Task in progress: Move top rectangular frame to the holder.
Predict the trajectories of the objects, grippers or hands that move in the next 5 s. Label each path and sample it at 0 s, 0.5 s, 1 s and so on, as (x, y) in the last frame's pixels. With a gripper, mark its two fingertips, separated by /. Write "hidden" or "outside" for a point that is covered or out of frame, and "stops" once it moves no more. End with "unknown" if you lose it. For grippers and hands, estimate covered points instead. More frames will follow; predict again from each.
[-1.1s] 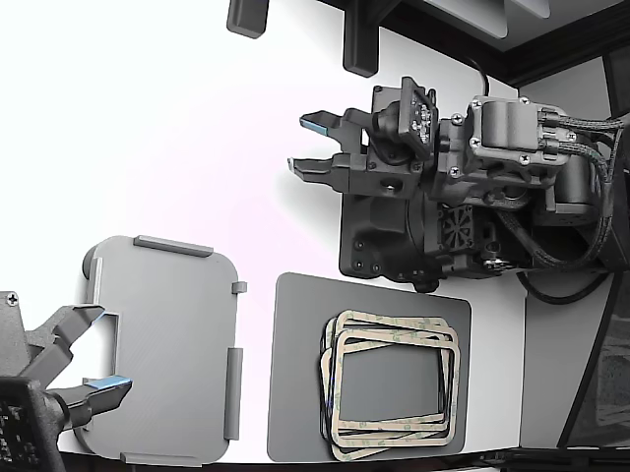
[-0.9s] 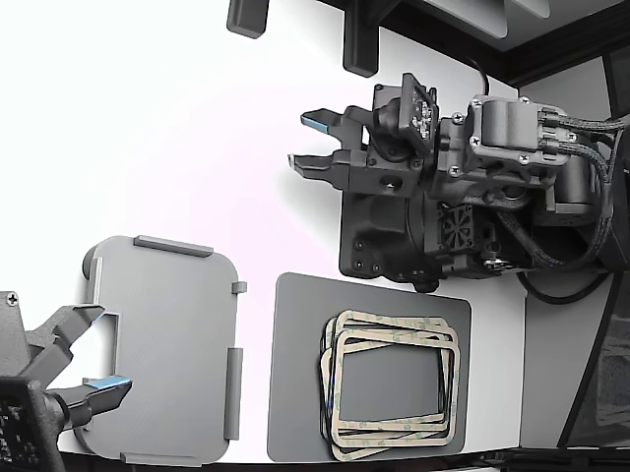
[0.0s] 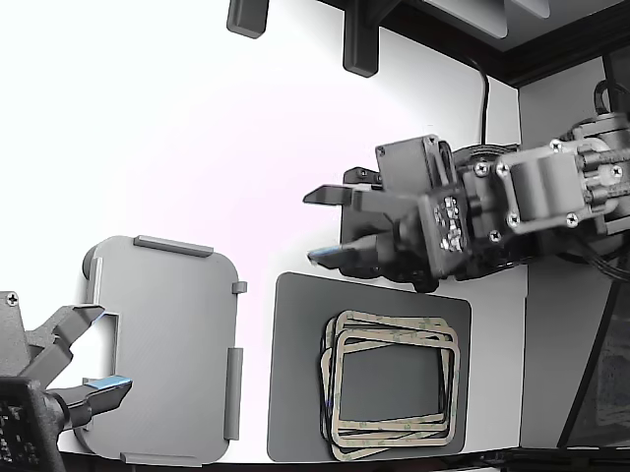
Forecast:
beige rectangular frame: (396, 389) (396, 389) (396, 389) (396, 389) (396, 389) (396, 389) (396, 389) (396, 389) (396, 392) (402, 413) (412, 446)
right gripper: (308, 257)/(303, 200) (340, 369)/(329, 327) (352, 442)/(346, 404) (335, 438)/(330, 410) (330, 433)/(327, 407) (330, 428)/(327, 405) (331, 423)/(329, 404) (332, 411)/(331, 404) (332, 408)/(331, 402) (336, 408)/(334, 403) (343, 411)/(340, 405)

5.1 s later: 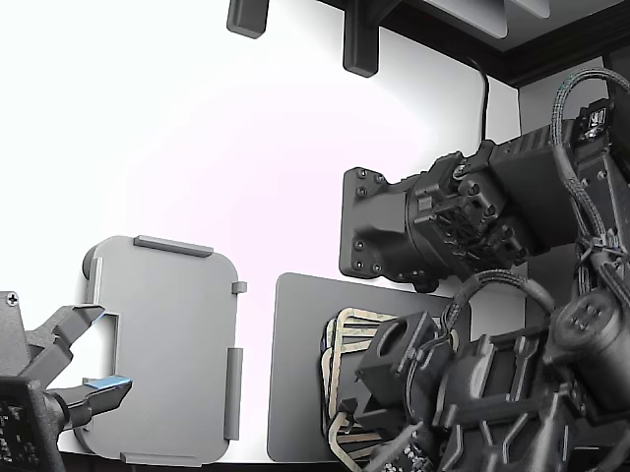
beige rectangular frame: (413, 452) (304, 424) (221, 380) (178, 362) (170, 352) (167, 349) (169, 350) (168, 351) stops
right gripper: (345, 411)/(342, 405) (280, 329)/(278, 324) (208, 273)/(208, 267) (162, 256)/(162, 250) (154, 247)/(154, 241) (151, 243)/(151, 238) (152, 246)/(152, 241) (151, 249)/(151, 242) (151, 252)/(151, 239) (150, 254)/(155, 231) (178, 212)/(181, 199)

